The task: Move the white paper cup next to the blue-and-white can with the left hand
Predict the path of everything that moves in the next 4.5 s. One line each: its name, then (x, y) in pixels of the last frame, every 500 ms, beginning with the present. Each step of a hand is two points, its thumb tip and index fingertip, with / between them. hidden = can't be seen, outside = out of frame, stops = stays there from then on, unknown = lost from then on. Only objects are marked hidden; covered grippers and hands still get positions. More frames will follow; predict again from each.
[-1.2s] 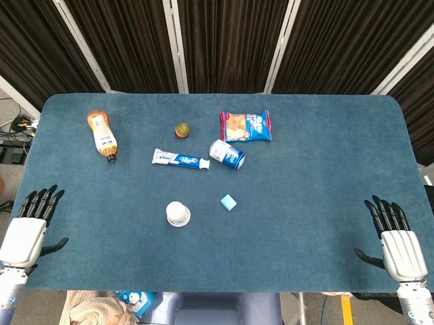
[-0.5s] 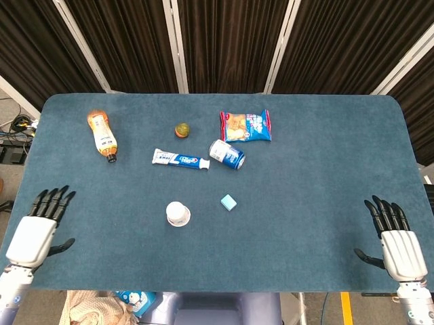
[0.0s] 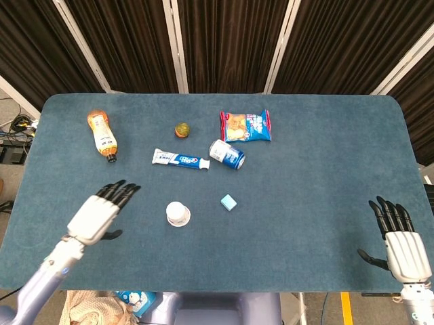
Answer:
white paper cup: (178, 214) (178, 214) (178, 214) (177, 215) (185, 209) (204, 201) (222, 199) (228, 202) stops
left hand: (122, 232)/(140, 187) (156, 229)/(178, 192) (168, 228)/(191, 194) (170, 225)/(187, 198) (179, 219)/(194, 195) (198, 212)/(213, 187) (218, 209)/(233, 185) (224, 212)/(240, 186) (213, 214)/(234, 176) (147, 219)/(160, 173)

